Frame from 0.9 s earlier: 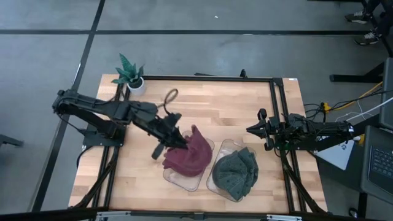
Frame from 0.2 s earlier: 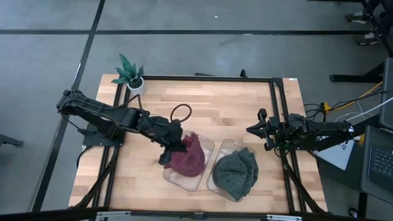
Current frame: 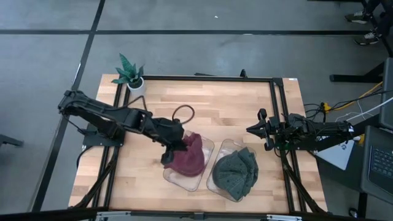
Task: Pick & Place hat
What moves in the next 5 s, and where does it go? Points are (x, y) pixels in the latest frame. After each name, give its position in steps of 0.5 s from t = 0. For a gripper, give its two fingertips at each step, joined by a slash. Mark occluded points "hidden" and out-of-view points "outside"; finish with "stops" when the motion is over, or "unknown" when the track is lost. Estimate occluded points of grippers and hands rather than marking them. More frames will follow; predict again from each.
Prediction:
robot's left gripper: (187, 148)/(187, 148) (187, 155)/(187, 156) (180, 152)/(180, 154) (178, 138)/(178, 145) (177, 135)/(177, 145) (178, 127)/(178, 138) (169, 104)/(171, 114) (158, 99)/(161, 107) (156, 101)/(159, 109) (155, 99)/(159, 107) (151, 101)/(154, 108)

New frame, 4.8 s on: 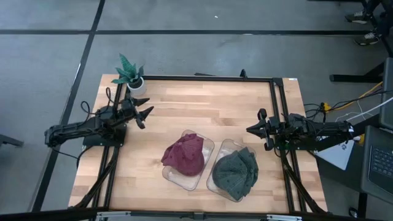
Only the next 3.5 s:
robot's left gripper: (150, 99)/(154, 107) (155, 111)/(156, 119) stops

